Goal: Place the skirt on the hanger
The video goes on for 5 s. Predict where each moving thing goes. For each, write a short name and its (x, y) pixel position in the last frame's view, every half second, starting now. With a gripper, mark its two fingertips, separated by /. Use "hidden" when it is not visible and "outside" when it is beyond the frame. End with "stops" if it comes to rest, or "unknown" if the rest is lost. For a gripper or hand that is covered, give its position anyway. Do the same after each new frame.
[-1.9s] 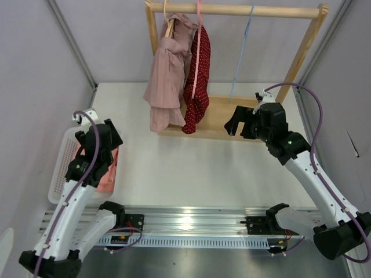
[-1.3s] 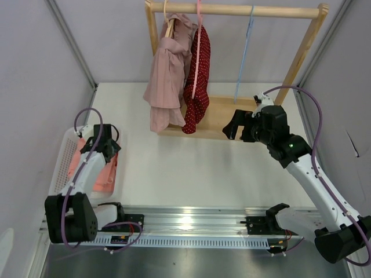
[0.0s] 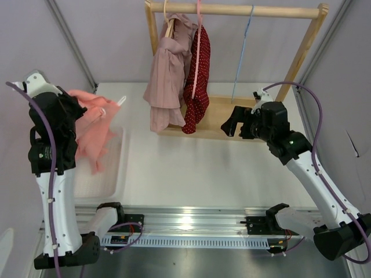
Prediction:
salmon pink skirt: (93, 126) (120, 109) (151, 145) (186, 156) (202, 154) (195, 161) stops
blue wire hanger: (243, 53) (243, 53) (244, 53) (243, 53) (245, 53) (244, 53) (244, 53) (243, 53) (243, 53) (250, 47) (248, 44)
robot's left gripper: (74, 98)/(74, 98) (97, 76)/(97, 76) (134, 107)/(134, 107) (183, 127)/(183, 127) (197, 130)/(197, 130) (189, 164)/(189, 164) (186, 162)/(193, 163) (203, 154)/(209, 162) (242, 57)/(258, 63) (235, 61)/(250, 64) (239, 66)/(252, 71)
robot's right gripper: (222, 126)/(241, 127) (223, 121)/(242, 122) (226, 120)/(245, 122) (228, 122)/(247, 124) (231, 123)/(250, 126) (225, 149)/(243, 153) (226, 148)/(244, 153) (237, 139)/(255, 146) (244, 137)/(261, 145) stops

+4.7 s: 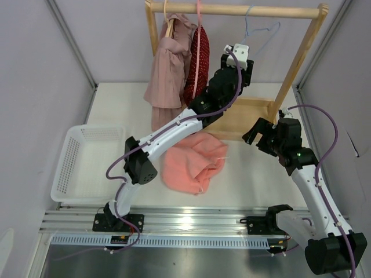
blue wire hanger: (255, 43) (242, 45) (243, 53) (238, 45) (239, 40) (249, 47) (251, 46) (256, 42) (252, 46) (218, 97) (193, 144)
robot's left gripper: (237, 62)/(250, 65) (239, 58)/(254, 64) (247, 43)/(262, 48) (247, 73)/(253, 76) (244, 69)/(244, 69) (241, 60)/(246, 62) (242, 55)/(242, 55) (245, 51)/(245, 51) (237, 49)/(237, 49) (212, 95)/(212, 95) (179, 145)/(179, 145)
robot's right gripper: (244, 137)/(261, 145) (243, 136)/(260, 144) (243, 136)/(260, 144) (242, 137)/(258, 144) (241, 138)/(258, 145) (241, 138)/(257, 146) (241, 138)/(257, 146) (241, 138)/(257, 145) (241, 138)/(257, 146) (243, 141)/(259, 147) (239, 155)/(247, 158)

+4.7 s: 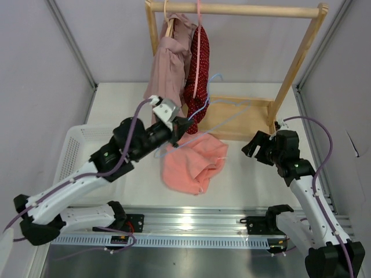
blue wire hanger: (203, 120) (188, 157) (188, 167) (196, 165) (199, 164) (202, 163) (204, 162) (207, 161) (209, 161) (211, 160) (213, 160)
robot's left gripper: (193, 120)/(193, 120) (177, 157)/(177, 157) (183, 164)/(183, 164) (190, 159)/(190, 159) (192, 158)/(192, 158) (193, 157)/(193, 157) (194, 158)/(194, 158) (198, 158)/(198, 158) (200, 159)/(200, 159) (202, 160)/(202, 160) (204, 162)/(204, 162)
robot's right gripper: (243, 149)/(256, 154) (236, 156)/(242, 158) (235, 154)/(236, 154) (235, 156)/(236, 156) (234, 156)/(235, 157) (230, 153)/(231, 154) stops

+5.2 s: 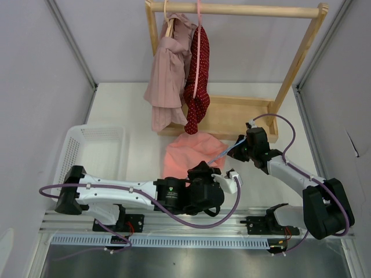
robot's left gripper: (205, 162)/(205, 162) (206, 164)/(206, 164) (206, 162)/(206, 162) (206, 163)/(206, 163) (206, 162)/(206, 162) (204, 157)/(204, 157) (204, 156)/(204, 156) (203, 155)/(203, 155) (201, 154)/(201, 154) stops
robot's right gripper: (228, 153)/(228, 153) (228, 153)/(228, 153) (230, 153)/(230, 153) (233, 156)/(234, 156) (234, 157)/(235, 157) (234, 158)/(236, 159) (231, 160)/(234, 161) (226, 162)/(229, 163) (226, 158)/(228, 160) (226, 157)/(226, 157) (226, 156)/(227, 157)

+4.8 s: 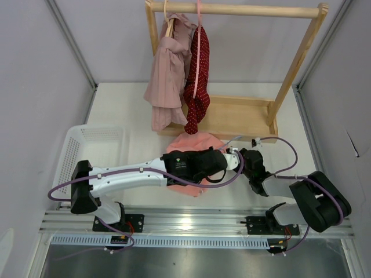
blue wire hanger: (212, 156) (211, 156) (211, 156) (211, 156) (212, 157) (213, 159) (213, 162) (216, 165) (215, 161) stops
robot's left gripper: (200, 154)/(200, 154) (199, 154)/(199, 154) (199, 153)/(199, 153) (198, 154)/(198, 154) (198, 155)/(198, 155) (200, 159)/(200, 159) (201, 165)/(201, 165) (203, 173)/(203, 173) (203, 173)/(203, 173) (211, 165)/(211, 165) (205, 166)/(205, 166)
robot's right gripper: (226, 158)/(226, 158) (226, 157)/(228, 158) (225, 157)/(227, 158) (226, 156)/(226, 156) (225, 156)/(225, 156) (224, 157)/(224, 157) (223, 158)/(232, 162) (233, 162)/(245, 168) (235, 161)/(250, 167) (243, 153)/(257, 161) (244, 149)/(258, 158)

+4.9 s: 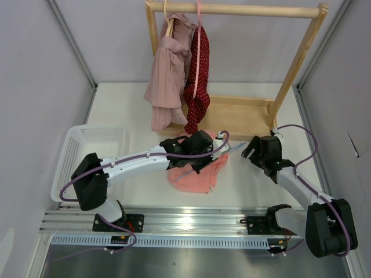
blue wire hanger: (212, 160) (211, 160) (212, 160) (212, 160) (212, 159) (212, 159) (216, 158) (218, 156) (219, 155) stops
robot's left gripper: (205, 165)/(205, 165) (202, 164)/(202, 164) (204, 165)/(204, 165) (204, 165)/(204, 165) (204, 165)/(204, 165) (204, 161)/(206, 164) (200, 143)/(207, 151) (180, 161)/(188, 166) (210, 180)/(218, 188) (228, 187)/(234, 195) (223, 189)/(229, 196)
robot's right gripper: (244, 152)/(257, 160) (237, 151)/(248, 153) (220, 157)/(233, 154) (218, 149)/(232, 145) (217, 146)/(225, 145) (221, 144)/(224, 144) (224, 144)/(227, 144) (232, 138)/(235, 138) (232, 137)/(235, 137) stops

